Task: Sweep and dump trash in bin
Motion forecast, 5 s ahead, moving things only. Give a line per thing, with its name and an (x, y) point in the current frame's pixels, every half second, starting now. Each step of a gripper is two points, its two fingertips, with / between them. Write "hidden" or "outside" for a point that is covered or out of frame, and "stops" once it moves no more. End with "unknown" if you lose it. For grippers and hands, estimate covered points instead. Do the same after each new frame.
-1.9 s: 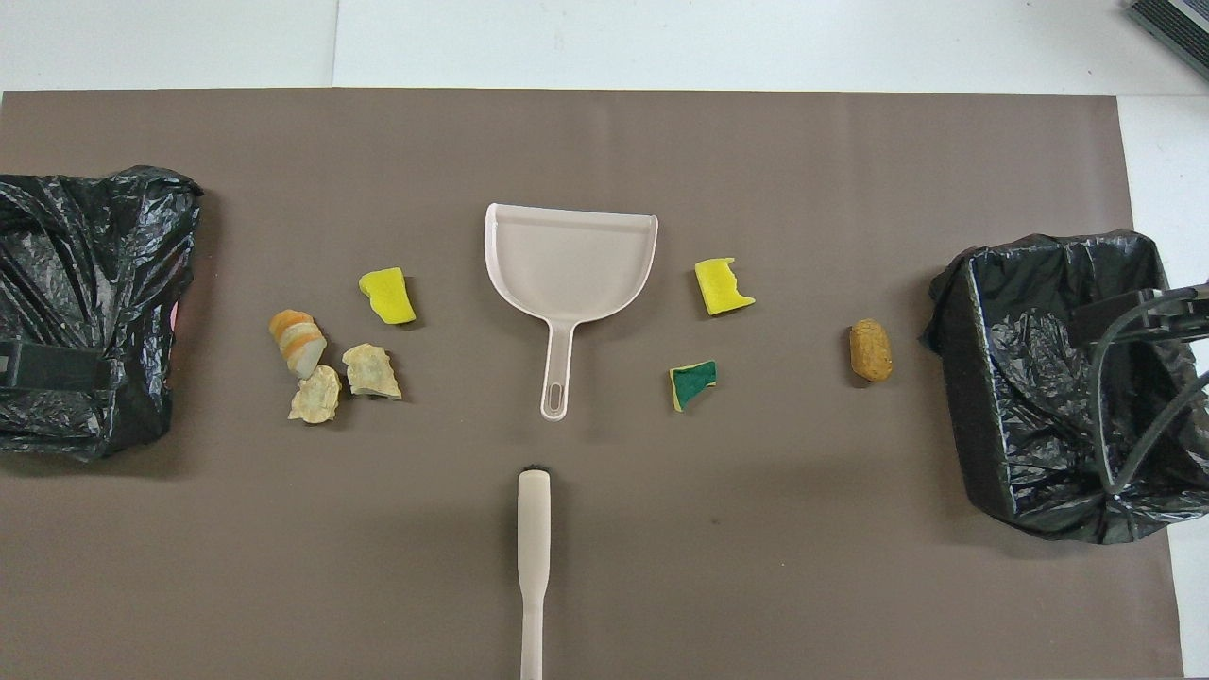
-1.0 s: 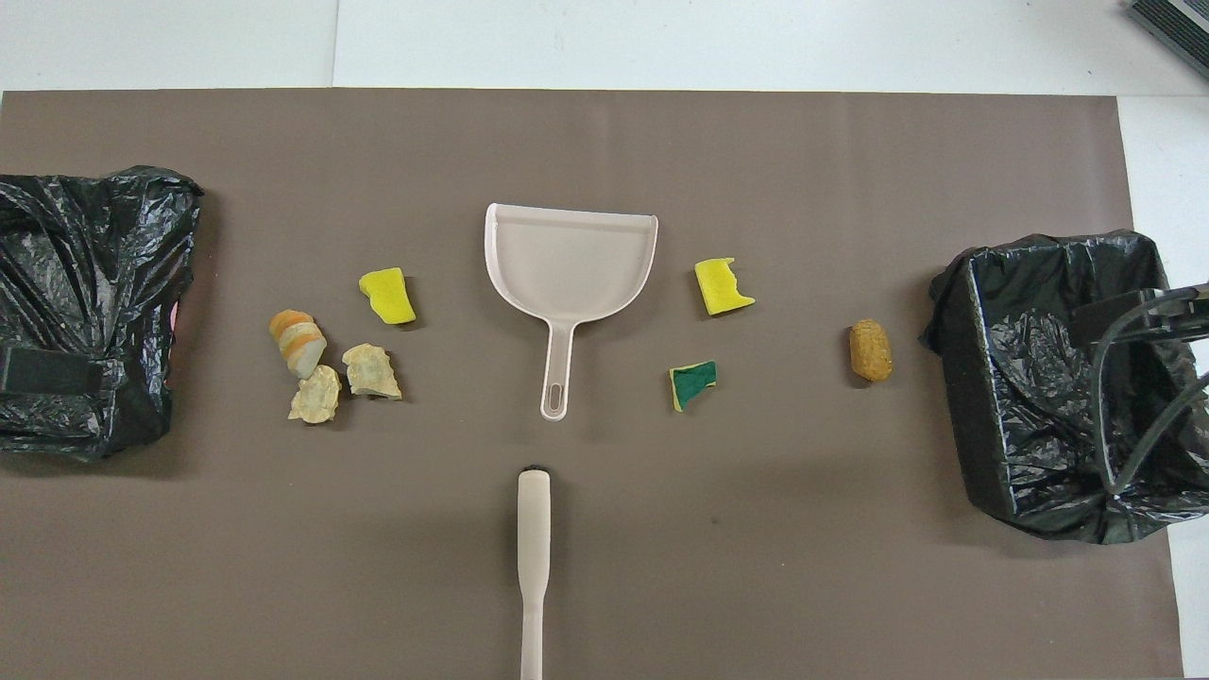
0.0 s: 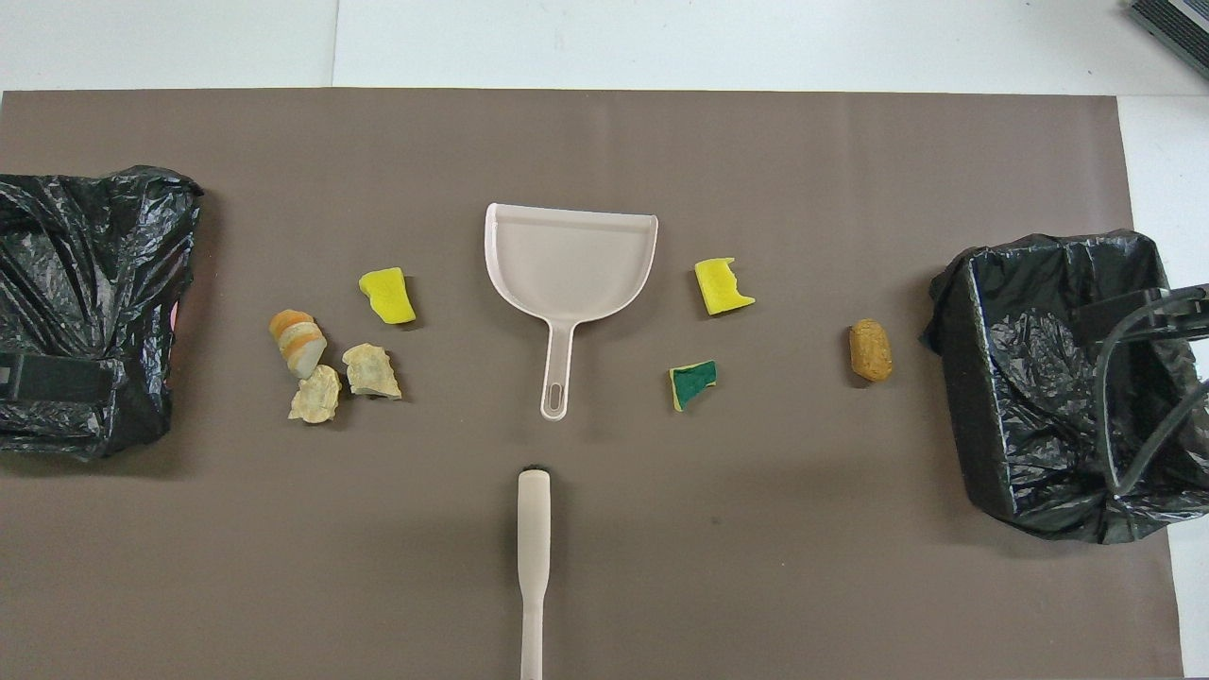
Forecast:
beige hand brush: (535, 586) (535, 586) (535, 586) (535, 586) (535, 586) (535, 586) (535, 586) (535, 586) (535, 586) (532, 586) (512, 566)
robot's left gripper: (97, 385)/outside (159, 415)/(45, 402) (188, 421)/(77, 409) (285, 460)/(176, 449) (392, 510)/(289, 497) (499, 568)/(406, 562) (556, 637)/(476, 633) (574, 621)/(500, 623) (579, 634)/(506, 634) (560, 647)/(510, 647) (522, 632)/(501, 630)
robot's right gripper: (1185, 327)/(1080, 333) (1185, 327)/(1080, 333) (1186, 327)/(1081, 333) (1188, 327)/(1083, 333) (1189, 327)/(1084, 333) (1192, 329)/(1087, 335) (1099, 325)/(1001, 338) (1019, 311)/(930, 325) stops

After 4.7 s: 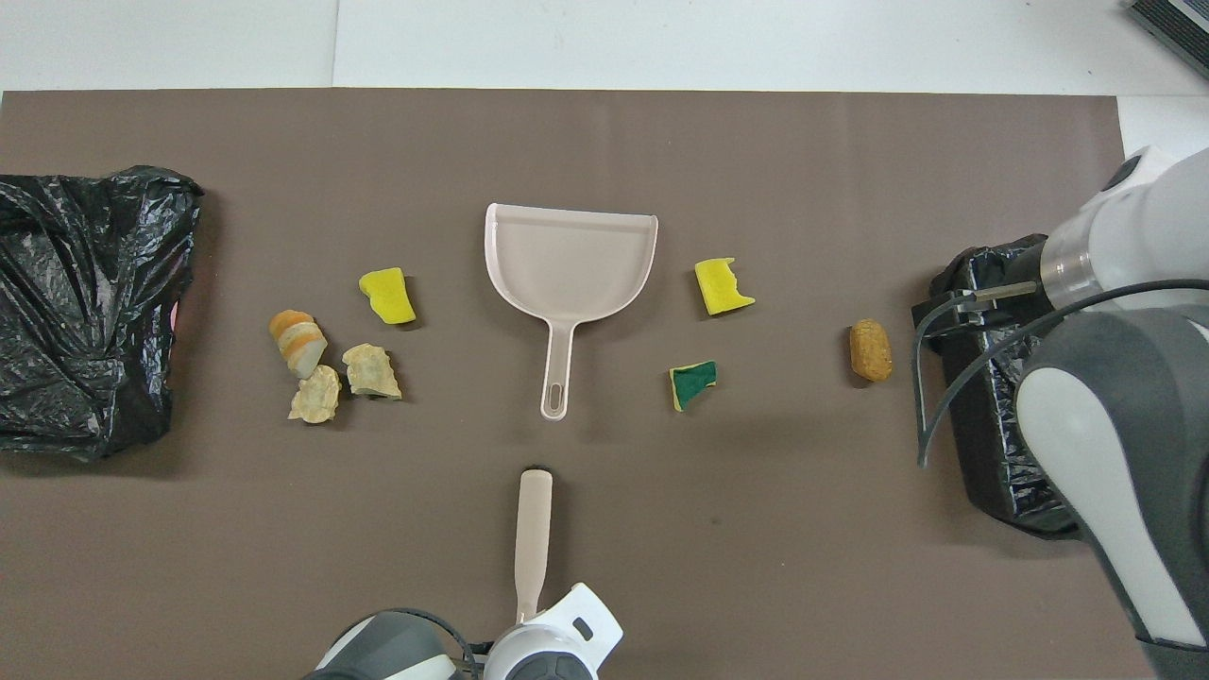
beige hand brush: (531, 586) (498, 553) (370, 487) (228, 406) (180, 367) (182, 369) (183, 370) (179, 368) (177, 363) (239, 378) (309, 389)
beige dustpan: (569, 276) (569, 276) (569, 276) (569, 276) (569, 276) (569, 276) (572, 279) (566, 269) (575, 271) (594, 319) (581, 332)
orange-striped bread piece: (297, 342) (297, 342) (297, 342) (297, 342) (297, 342) (297, 342) (297, 342) (297, 342) (297, 342) (304, 343) (347, 349)
pale pastry piece: (315, 395) (315, 395) (315, 395) (315, 395) (315, 395) (315, 395) (315, 395) (315, 395) (315, 395) (320, 397) (347, 407)
robot's left gripper: (536, 651)/(514, 650) (507, 619)/(485, 617) (369, 562)/(345, 560) (217, 465)/(193, 465) (184, 441)/(160, 440) (185, 444)/(161, 444) (185, 445)/(160, 445) (185, 445)/(160, 445) (186, 430)/(162, 433) (252, 441)/(230, 443) (335, 453)/(314, 455)
robot's right gripper: (1013, 315)/(923, 327) (1013, 316)/(923, 327) (922, 302)/(837, 308) (733, 306)/(658, 300) (618, 345)/(548, 334) (593, 356)/(525, 346) (587, 367)/(547, 362) (574, 370)/(549, 370) (645, 353)/(622, 367) (704, 346)/(693, 369) (678, 352)/(669, 374)

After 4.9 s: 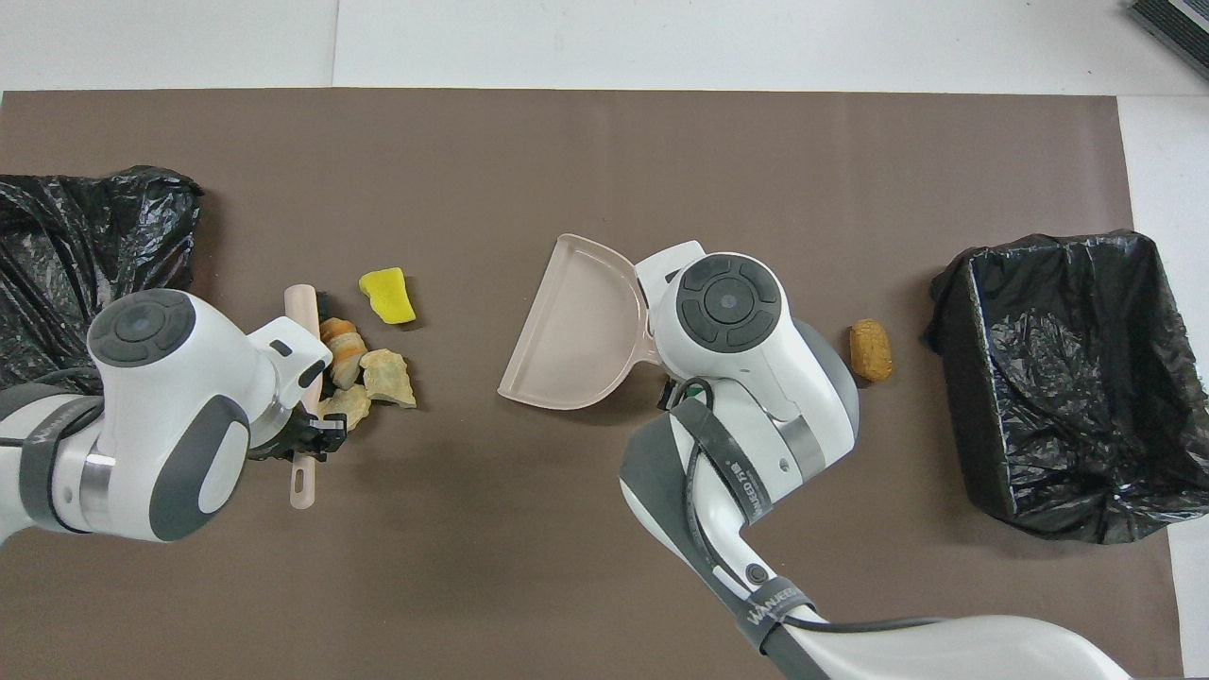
beige hand brush: (304, 389) (334, 387) (272, 429) (341, 429) (433, 441) (466, 426) (409, 468) (426, 516) (466, 506) (424, 441) (326, 358)
beige dustpan: (587, 329) (547, 353) (544, 375) stops
orange-striped bread piece: (342, 349) (375, 349) (376, 349) (378, 349) (467, 365) (518, 371) (527, 372) stops
pale pastry piece: (344, 406) (362, 414) (354, 421) (391, 430) (460, 454) (486, 453) (464, 459) (465, 455) (498, 440) (518, 433) (519, 428)
pale pastry piece: (387, 378) (406, 385) (406, 385) (412, 387) (474, 411) (528, 420) (538, 421) (538, 421) (552, 413) (561, 408) (564, 403)
robot's left gripper: (322, 451)/(301, 454) (358, 448)/(337, 452) (298, 483)/(276, 491) (361, 486)/(341, 490) (454, 501)/(434, 503) (501, 490)/(481, 492) (416, 506)/(396, 513) (446, 599)/(425, 605) (502, 569)/(482, 574) (473, 502)/(452, 508) (320, 423)/(299, 422)
robot's right gripper: (687, 349)/(678, 372) (652, 355)/(648, 378) stops

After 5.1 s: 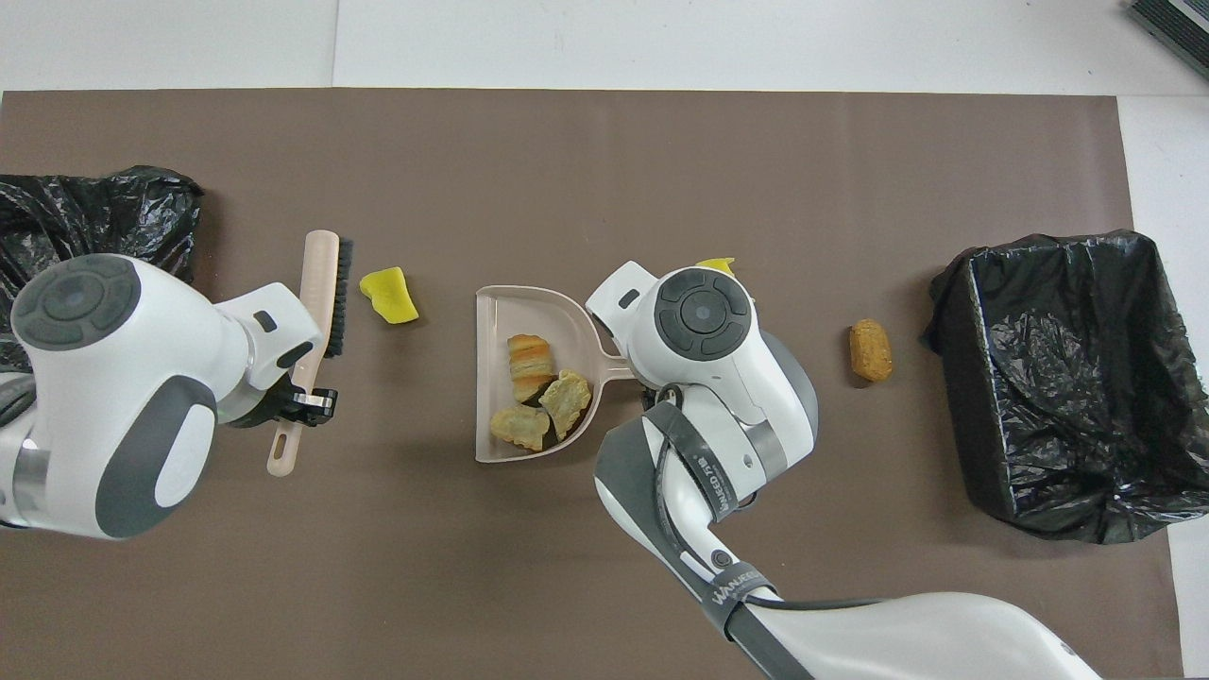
beige hand brush: (312, 346) (319, 323) (363, 355) (390, 387) (407, 411) (439, 431) (452, 438) (424, 424) (378, 399) (405, 417) (511, 482)
beige dustpan: (544, 372) (555, 348) (546, 351) (542, 357) (554, 373) (557, 382) (549, 377) (564, 362) (632, 344) (805, 317) (1042, 338)
yellow sponge piece: (387, 295) (387, 295) (422, 318) (446, 340) (466, 365) (494, 384) (512, 389) (515, 376) (576, 361) (746, 339) (981, 356)
orange-striped bread piece: (531, 366) (542, 342) (533, 346) (530, 352) (541, 367) (548, 374) (546, 369) (559, 355) (624, 336) (790, 308) (1025, 326)
pale pastry piece: (520, 427) (527, 401) (519, 406) (518, 412) (530, 427) (537, 436) (534, 432) (549, 419) (619, 404) (800, 384) (1047, 409)
pale pastry piece: (565, 402) (574, 380) (567, 384) (565, 389) (577, 404) (580, 409) (574, 403) (591, 391) (664, 373) (840, 343) (1085, 361)
robot's left gripper: (308, 410)/(286, 408) (311, 388)/(291, 384) (353, 419)/(334, 415) (400, 448)/(380, 445) (401, 475)/(381, 472) (448, 503)/(428, 499) (446, 506)/(426, 502) (412, 487)/(391, 485) (377, 462)/(355, 462) (397, 486)/(374, 486) (536, 546)/(514, 547)
robot's right gripper: (649, 352)/(649, 376) (660, 337)/(660, 360) (660, 339)/(659, 362) (651, 347)/(650, 370) (663, 363)/(663, 387) (672, 362)/(672, 386) (652, 357)/(652, 381) (681, 333)/(682, 357) (734, 312)/(737, 337) (934, 266)/(941, 293) (1198, 271)/outside

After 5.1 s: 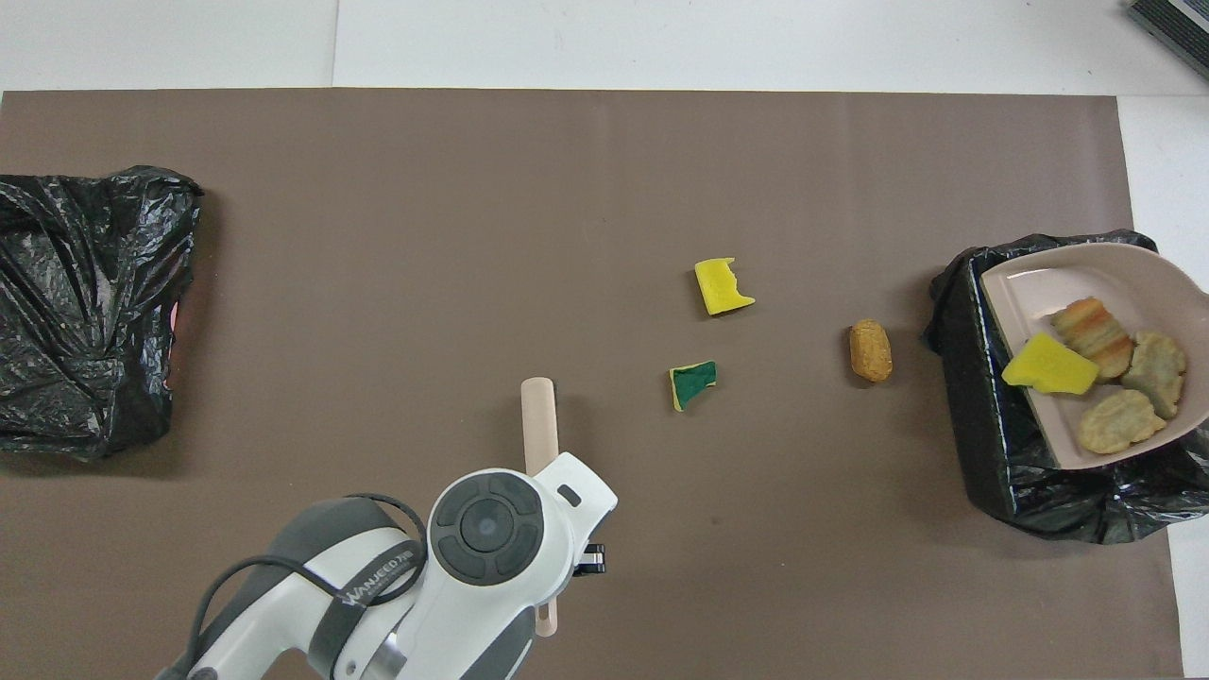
beige hand brush: (542, 502) (591, 529) (582, 536) stops
beige dustpan: (1111, 349) (1170, 349) (1190, 381) (1207, 365) (1143, 332) (987, 267) (834, 229) (712, 232) (630, 232) (595, 240) (595, 240)
yellow sponge piece: (1048, 366) (1050, 381) (1025, 389) (1027, 387) (1028, 387) (1028, 387) hidden (1028, 387) stops
orange-striped bread piece: (1094, 336) (1133, 340) (1040, 437) (1012, 444) (1011, 444) (1011, 444) hidden (1011, 444) stops
pale pastry piece: (1118, 421) (1148, 416) (1110, 399) (1085, 406) hidden (1084, 408) hidden (1084, 408) stops
pale pastry piece: (1156, 372) (1188, 372) (1056, 356) (1079, 344) hidden (1081, 344) hidden (1081, 344) stops
robot's left gripper: (559, 565)/(538, 566) (602, 591)/(581, 591) (594, 595)/(574, 595) (612, 592)/(554, 594) (594, 542)/(520, 552) (454, 417)/(376, 434) (304, 413)/(218, 418) (190, 416)/(94, 417) (149, 430)/(46, 433) (146, 430)/(43, 433) (147, 420)/(45, 423)
robot's right gripper: outside outside outside outside outside (1132, 307)/(1117, 334) (913, 325)/(888, 338) (732, 334)/(707, 337) (604, 330)/(581, 327) (591, 333)/(557, 328) (612, 415)/(536, 409)

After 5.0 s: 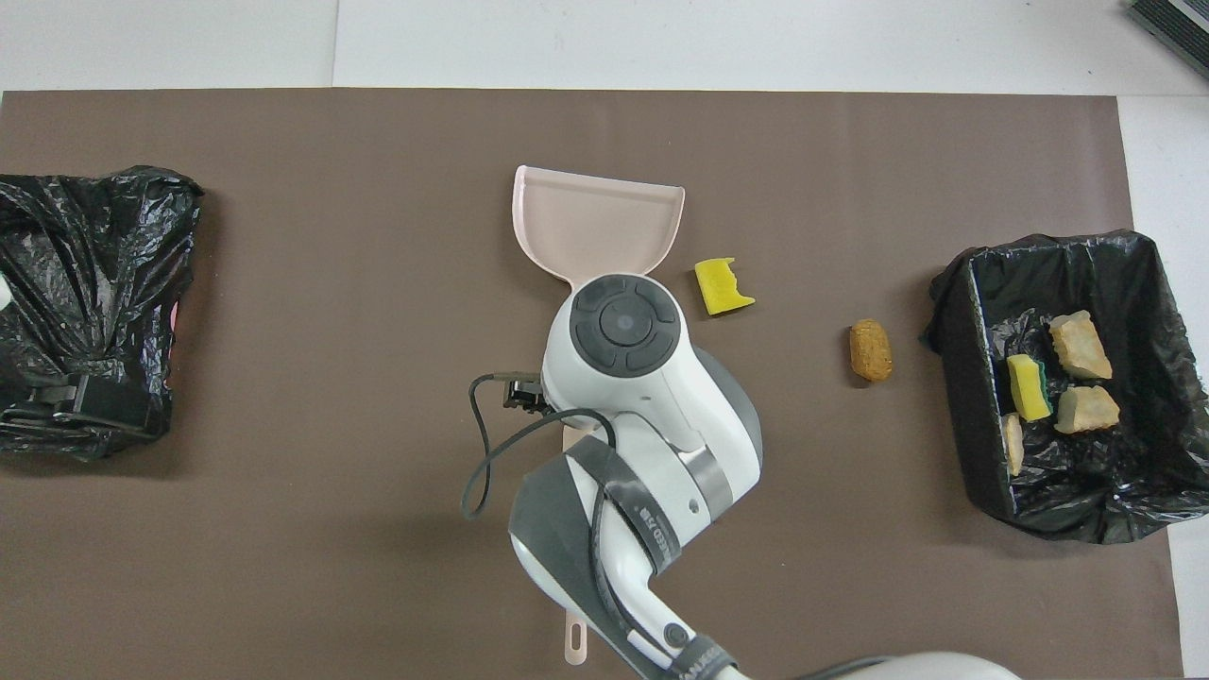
beige hand brush: (578, 538) (578, 538) (578, 538) (590, 540) (628, 520) (754, 465) (884, 417) (921, 391) (847, 393) (780, 402) (715, 415)
beige dustpan: (595, 240) (595, 240) (595, 240) (595, 240) (595, 240) (595, 240) (594, 240) (587, 241) (554, 261) (484, 337) (474, 398)
yellow sponge piece: (722, 285) (722, 285) (722, 285) (722, 285) (722, 285) (722, 285) (722, 285) (722, 285) (719, 285) (702, 282) (682, 281)
green and yellow sponge piece: hidden (691, 383) (691, 383) (691, 383) (691, 383) (691, 383) (691, 383) (691, 383) (690, 384) (680, 386) (640, 395)
brown nugget: (869, 349) (869, 349) (869, 349) (869, 349) (869, 349) (869, 349) hidden (859, 350) (805, 355) (741, 363) (679, 373)
robot's left gripper: (147, 421)/(45, 423) (194, 322)/(96, 322) (323, 240)/(229, 236) (491, 229)/(409, 229) (575, 282)/(500, 274) (604, 325)/(535, 315) (608, 342)/(541, 331) (576, 342)/(552, 339) (506, 354)/(482, 344) (370, 408)/(351, 390) (350, 470)/(338, 447)
robot's right gripper: (612, 414)/(536, 408) (619, 537)/(546, 531) (623, 574)/(563, 569) (603, 581)/(576, 579) (618, 570)/(597, 568) (776, 503)/(753, 501) (912, 453)/(889, 453) (945, 424)/(924, 428) (864, 426)/(845, 430) (795, 433)/(777, 436) (727, 456)/(708, 457)

